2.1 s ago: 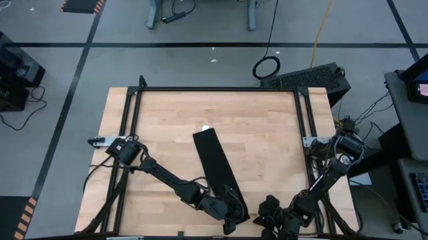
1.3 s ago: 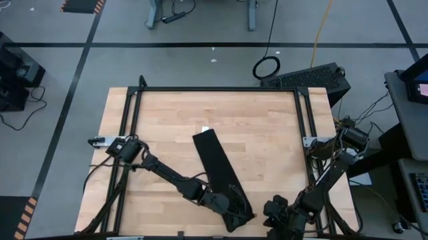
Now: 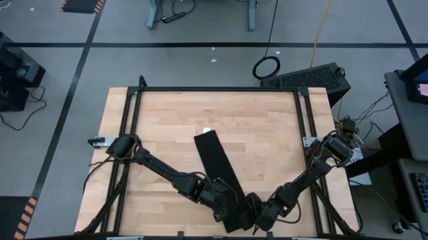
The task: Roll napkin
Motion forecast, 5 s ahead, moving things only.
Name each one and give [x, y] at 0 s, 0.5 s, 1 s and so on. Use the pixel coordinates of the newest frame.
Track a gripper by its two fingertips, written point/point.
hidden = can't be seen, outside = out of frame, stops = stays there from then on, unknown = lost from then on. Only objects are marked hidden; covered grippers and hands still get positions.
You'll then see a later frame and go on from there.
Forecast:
black cloth napkin: [223, 182] [224, 184] [227, 187] [234, 185] [234, 185] [234, 185] [234, 185] [234, 184] [228, 176] [220, 165] [219, 161]
robot's left gripper: [221, 197]/[226, 205] [215, 193]/[219, 202] [213, 193]/[217, 202] [212, 171]/[215, 181] [213, 162]/[215, 167] [208, 163]/[209, 169] [219, 164]/[220, 170] [204, 174]/[205, 180] [193, 161]/[192, 166] [190, 137]/[189, 143] [205, 150]/[208, 155]
robot's right gripper: [241, 224]/[245, 222] [239, 221]/[240, 221] [248, 226]/[248, 226] [261, 216]/[261, 216] [270, 207]/[270, 207] [276, 204]/[276, 204] [278, 200]/[278, 200] [275, 198]/[275, 198] [258, 206]/[258, 206] [238, 190]/[238, 190] [222, 182]/[222, 182]

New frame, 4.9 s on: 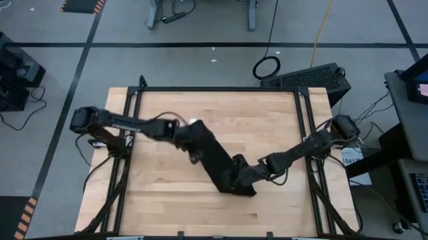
black cloth napkin: [219, 161] [219, 164] [223, 165] [225, 163] [226, 163] [227, 165] [230, 166] stops
robot's left gripper: [199, 147]/[202, 152] [215, 175]/[219, 178] [221, 179]/[225, 183] [218, 172]/[223, 176] [214, 172]/[218, 176] [206, 158]/[210, 163] [210, 139]/[213, 144] [223, 151]/[226, 155] [245, 206]/[248, 214] [242, 202]/[247, 214] [243, 201]/[245, 211]
robot's right gripper: [221, 181]/[221, 181] [237, 190]/[237, 190] [252, 191]/[252, 191] [264, 182]/[267, 179] [260, 177]/[263, 173] [257, 189]/[257, 188] [248, 199]/[248, 199] [249, 199]/[252, 198] [263, 204]/[261, 195] [265, 214]/[263, 205] [256, 221]/[255, 212]

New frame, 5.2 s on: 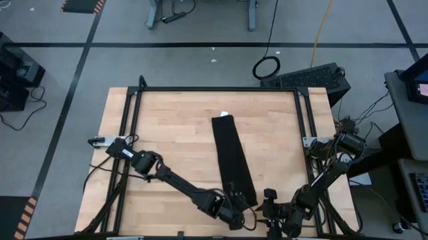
black cloth napkin: [233, 164] [233, 164] [233, 164] [234, 168] [234, 171] [234, 175] [235, 177] stops
robot's left gripper: [243, 198]/[245, 208] [246, 200]/[246, 201] [246, 197]/[246, 197] [250, 196]/[250, 196] [255, 199]/[255, 199] [253, 205]/[253, 205] [252, 209]/[252, 210] [256, 207]/[256, 207] [257, 208]/[258, 208] [259, 212]/[259, 212] [260, 215]/[260, 215]
robot's right gripper: [256, 221]/[255, 212] [253, 213]/[253, 204] [244, 201]/[244, 201] [236, 202]/[236, 202] [235, 208]/[235, 208] [243, 208]/[243, 208] [255, 217]/[255, 217] [251, 220]/[251, 220] [249, 218]/[249, 218] [264, 218]/[264, 218] [268, 217]/[268, 217]

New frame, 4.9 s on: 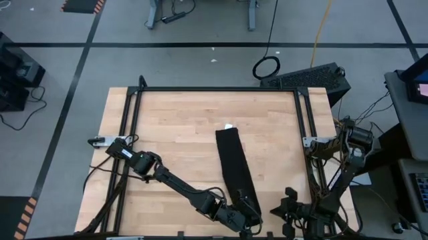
black cloth napkin: [237, 179] [238, 179] [239, 180] [239, 180] [239, 180] [239, 180] [239, 180] [238, 181] [238, 181] [242, 181] [249, 180]
robot's left gripper: [260, 216]/[260, 216] [263, 215]/[263, 215] [266, 214]/[266, 214] [263, 210]/[265, 218] [251, 200]/[256, 207] [243, 189]/[248, 195] [228, 184]/[234, 191] [225, 204]/[230, 212] [218, 187]/[223, 195] [215, 189]/[220, 197] [226, 186]/[230, 193]
robot's right gripper: [271, 212]/[271, 212] [259, 224]/[259, 224] [259, 225]/[259, 225] [259, 226]/[259, 226] [263, 233]/[263, 232] [271, 208]/[271, 208] [247, 179]/[247, 179] [244, 172]/[246, 171] [239, 172]/[241, 172] [241, 172]/[241, 172] [248, 171]/[248, 171]

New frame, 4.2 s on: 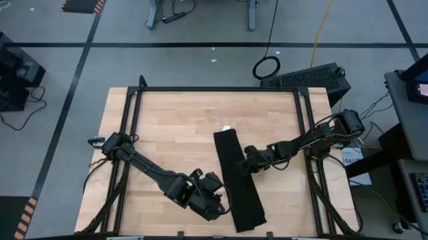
black cloth napkin: [238, 181] [245, 180] [251, 179] [258, 178] [260, 176] [263, 175] stops
robot's left gripper: [217, 187]/[222, 195] [216, 189]/[220, 197] [228, 181]/[231, 186] [238, 173]/[240, 177] [252, 180]/[253, 184] [246, 181]/[246, 186] [249, 174]/[250, 179] [245, 164]/[246, 168] [252, 173]/[253, 177] [252, 185]/[252, 189] [240, 175]/[240, 177]
robot's right gripper: [240, 172]/[240, 172] [241, 173]/[241, 173] [252, 169]/[252, 169] [261, 169]/[261, 169] [265, 164]/[265, 164] [269, 166]/[271, 165] [269, 164]/[275, 162] [271, 161]/[271, 161] [272, 160]/[273, 160] [271, 163]/[271, 163] [265, 158]/[265, 158]

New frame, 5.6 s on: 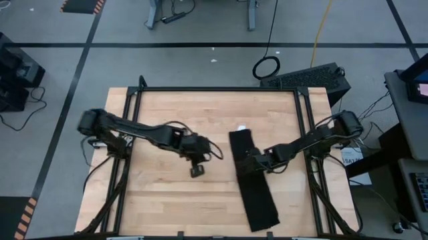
black cloth napkin: [253, 181] [223, 169] stops
robot's left gripper: [206, 160]/[206, 160] [198, 158]/[198, 159] [193, 175]/[193, 175] [192, 191]/[192, 192] [190, 190]/[190, 194] [194, 183]/[193, 187] [196, 179]/[194, 183] [200, 198]/[196, 208] [211, 212]/[207, 219] [215, 210]/[209, 217] [212, 204]/[206, 209]
robot's right gripper: [247, 172]/[247, 172] [218, 160]/[218, 160] [212, 152]/[212, 152] [240, 165]/[240, 165] [248, 173]/[248, 173] [239, 166]/[239, 166] [227, 172]/[227, 172] [225, 187]/[224, 185] [240, 216]/[238, 209] [248, 223]/[246, 217] [247, 223]/[244, 217]

